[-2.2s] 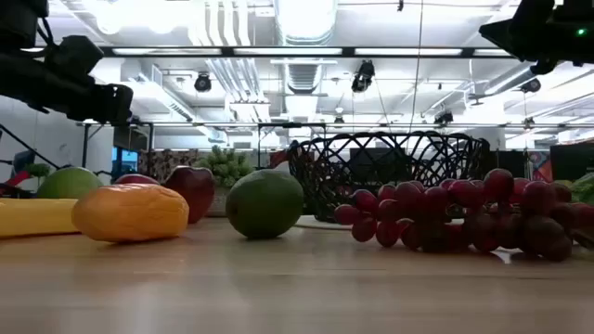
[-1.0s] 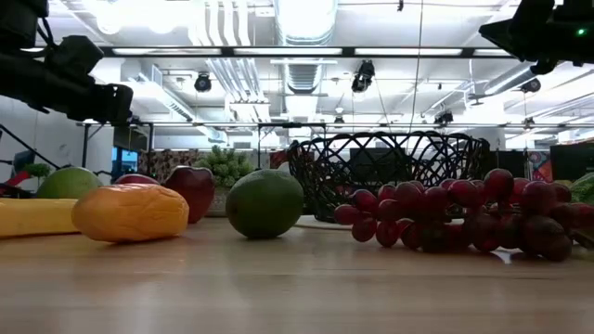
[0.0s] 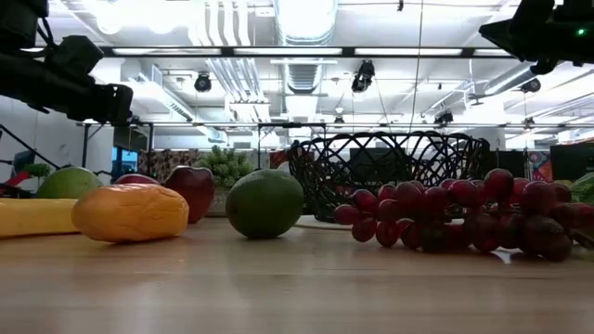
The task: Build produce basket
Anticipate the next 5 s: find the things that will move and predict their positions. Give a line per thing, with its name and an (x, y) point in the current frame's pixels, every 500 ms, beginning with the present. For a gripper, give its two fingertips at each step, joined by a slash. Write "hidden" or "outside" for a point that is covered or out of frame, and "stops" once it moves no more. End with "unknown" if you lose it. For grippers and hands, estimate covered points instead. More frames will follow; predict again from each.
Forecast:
robot's left gripper: (129, 116)/(129, 116) (129, 116)/(129, 116) (129, 116)/(129, 116) (131, 116)/(131, 116) (150, 96)/(150, 96) (155, 99)/(155, 99) (169, 59)/(169, 59) (194, 13)/(194, 13) (240, 38)/(240, 38) (205, 91)/(205, 91) (213, 82)/(213, 82)
robot's right gripper: (473, 38)/(475, 40) (473, 38)/(475, 40) (473, 38)/(475, 40) (473, 38)/(475, 40) (461, 72)/(462, 76) (460, 51)/(461, 55) (460, 44)/(460, 48) (466, 28)/(466, 31) outside/(460, 3) (449, 2)/(447, 6) outside

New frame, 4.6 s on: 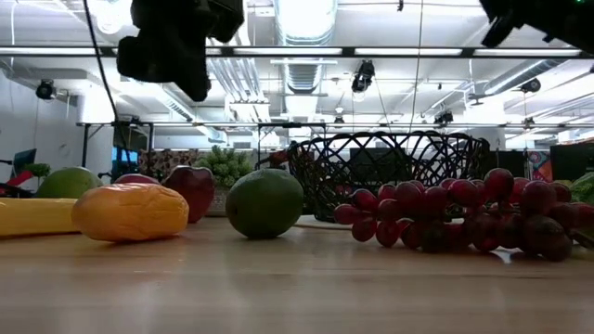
orange mango: (131, 212) (131, 212) (131, 212) (131, 212) (131, 212) (130, 212) (124, 209) (128, 185) (235, 55) (316, 55) (340, 92)
robot's left gripper: (203, 96)/(203, 96) (203, 75)/(203, 75) (167, 103)/(167, 103) (150, 143)/(175, 132) (136, 158)/(167, 147) (137, 174)/(188, 157) (120, 223)/(172, 221) (140, 203)/(161, 199) (260, 54)/(269, 36) (336, 59)/(344, 50) (358, 120)/(369, 117)

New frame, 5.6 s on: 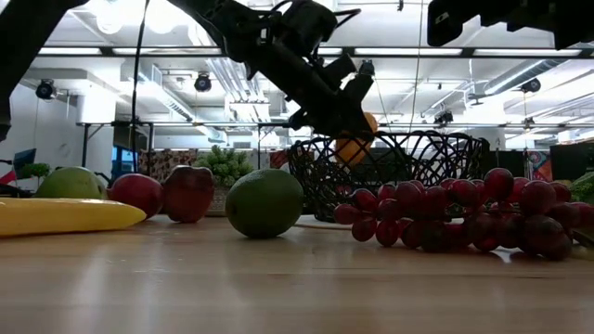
orange mango: (355, 139) (355, 160) (360, 191) stops
robot's left gripper: (358, 140)/(370, 137) (353, 141)/(370, 138) (347, 121)/(365, 115) (322, 72)/(334, 57) (283, 41)/(286, 21) (252, 22)/(253, 7) (225, 8)/outside (204, 4)/outside (188, 7)/outside stops
robot's right gripper: outside outside outside outside (402, 11)/(398, 15) (349, 5)/(346, 10) (296, 46)/(296, 50) (263, 72)/(265, 74) (224, 101)/(226, 102) (201, 108)/(205, 109) (175, 125)/(193, 128)

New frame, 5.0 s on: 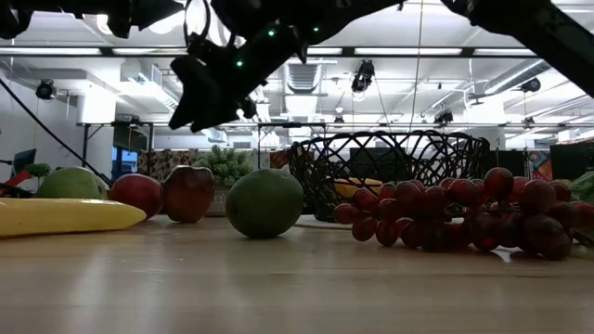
dark red apple: (188, 194) (188, 194) (188, 194) (189, 194) (188, 195) (211, 171) (251, 132) (291, 93) (335, 121) (368, 159) (372, 179)
robot's right gripper: (175, 125)/(193, 128) (178, 149)/(204, 149) (174, 157)/(200, 158) (173, 167)/(200, 167) (175, 173)/(201, 173) (178, 170)/(199, 171) (207, 91)/(226, 102) (271, 57)/(288, 72) (327, 108)/(345, 112) (349, 145)/(370, 147) (350, 165)/(372, 167)

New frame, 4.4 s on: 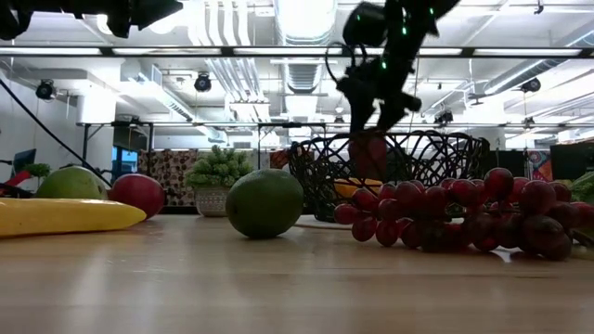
dark red apple: (368, 154) (371, 174) (373, 185) stops
yellow banana: (63, 216) (63, 216) (63, 216) (63, 216) (63, 216) (63, 216) (63, 216) (63, 216) (63, 216) (71, 207) (130, 142)
robot's left gripper: (184, 6)/outside (183, 5)/outside (183, 5)/outside (183, 5)/outside (185, 7)/outside (200, 17)/outside (218, 91)/(224, 65) (123, 175)/(133, 172) (93, 209)/(97, 218) (95, 217)/(98, 224) (102, 213)/(104, 216)
robot's right gripper: (350, 138)/(370, 140) (348, 159)/(369, 161) (352, 173)/(375, 175) (350, 168)/(377, 170) (349, 108)/(373, 116) (346, 40)/(359, 59) (369, 8)/(369, 31) (372, 14)/(372, 37) (374, 25)/(375, 48) (375, 27)/(375, 50) (376, 32)/(376, 53)

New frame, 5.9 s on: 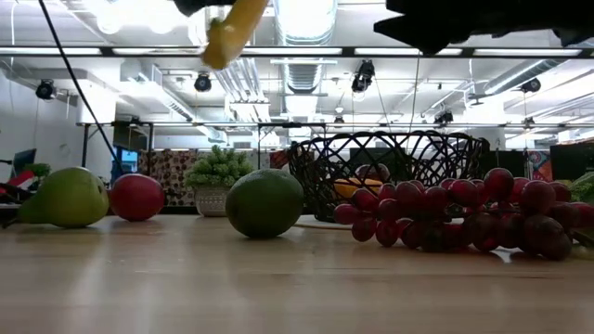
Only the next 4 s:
yellow banana: (239, 20) (293, 19) (325, 35) (330, 70) (330, 111) (330, 129) (329, 133) (328, 137) (336, 166)
robot's left gripper: outside outside outside (334, 50)/(342, 52) (334, 84)/(342, 86) (334, 101)/(343, 103) (332, 104)/(340, 106) (331, 107)/(340, 109) (327, 109)/(340, 113)
robot's right gripper: (386, 1)/(375, 23) (415, 7)/(406, 26) (446, 0)/(435, 20) outside/(443, 11) stops

